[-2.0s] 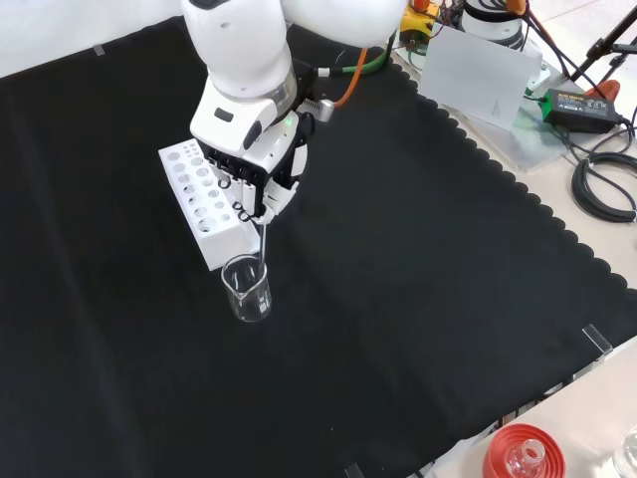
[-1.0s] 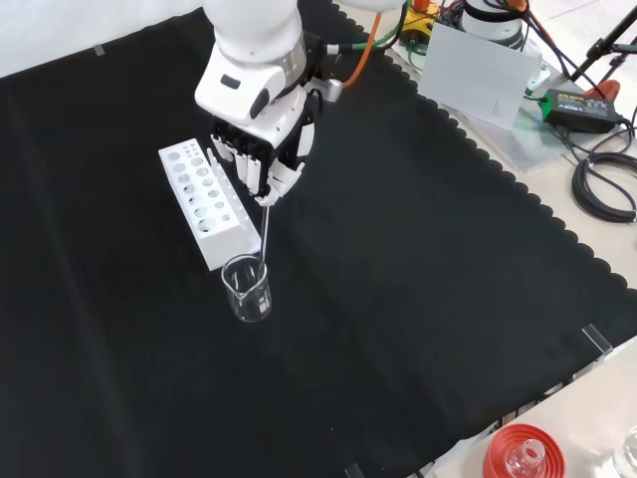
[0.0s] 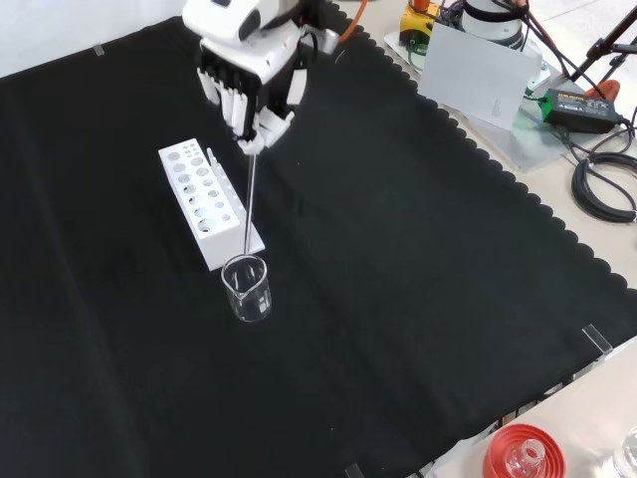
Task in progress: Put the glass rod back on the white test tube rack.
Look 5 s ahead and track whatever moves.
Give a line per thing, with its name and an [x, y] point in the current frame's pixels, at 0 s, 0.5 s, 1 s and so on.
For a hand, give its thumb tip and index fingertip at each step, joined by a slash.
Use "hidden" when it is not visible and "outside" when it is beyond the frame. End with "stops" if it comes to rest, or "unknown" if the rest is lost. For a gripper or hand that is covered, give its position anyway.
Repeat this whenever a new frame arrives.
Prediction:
glass rod: [250, 195] [231, 166] [212, 138] [194, 111] [179, 88] [178, 85] [191, 105] [180, 86] [170, 68] [161, 51] [167, 63]
white five-fingered robot hand: [258, 147]/[248, 150] [239, 117]/[227, 121] [220, 86]/[207, 91] [203, 58]/[188, 63] [189, 35]/[174, 38] [188, 34]/[172, 37] [199, 56]/[184, 60] [190, 36]/[174, 39] [180, 17]/[163, 19] [169, 5]/[153, 5] [175, 13]/[158, 15]

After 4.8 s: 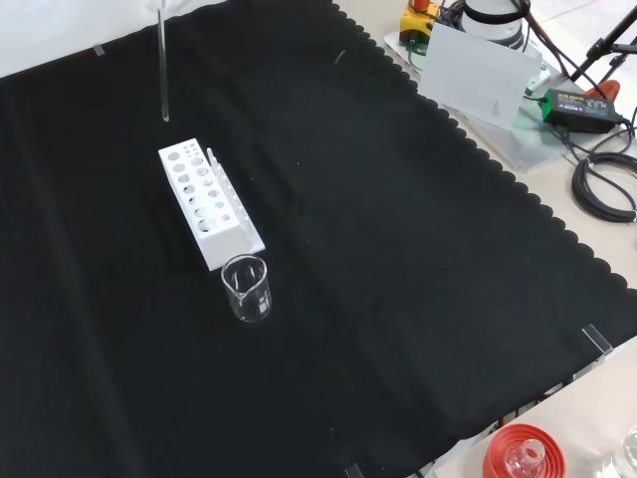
glass rod: [162, 55] [175, 76] [177, 79] [177, 80] [173, 80] [173, 102] [170, 112] [168, 117] [165, 114] [165, 107] [166, 101]
white five-fingered robot hand: [170, 4]/[153, 7] [181, 26]/[165, 28] [183, 29]/[167, 31] [183, 31]/[167, 33] [178, 33]/[162, 35] [176, 57]/[161, 60] [173, 67]/[157, 71] [170, 73]/[154, 77] [167, 69]/[151, 72] [167, 63]/[151, 66] [169, 59]/[152, 62]

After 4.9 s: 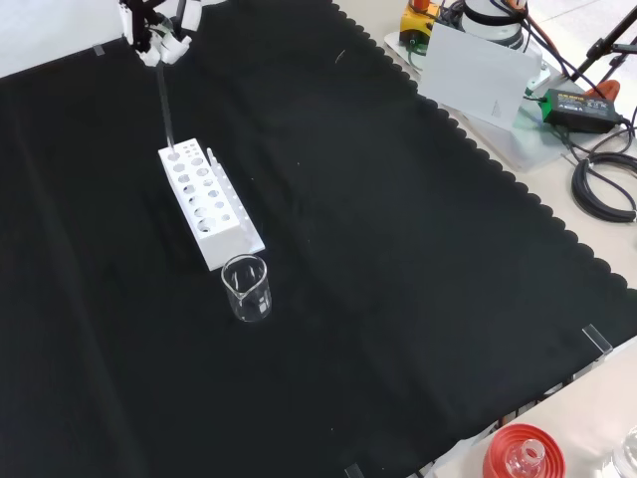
glass rod: [165, 101] [167, 104] [169, 107] [170, 112] [171, 122] [173, 133] [173, 145] [172, 154] stops
white five-fingered robot hand: [168, 59]/[151, 62] [170, 61]/[153, 64] [171, 62]/[154, 65] [172, 66]/[155, 69] [173, 77]/[156, 81] [173, 89]/[157, 93] [172, 105]/[156, 110] [169, 119]/[153, 124] [166, 119]/[151, 123] [169, 112]/[135, 118] [180, 105]/[99, 112]

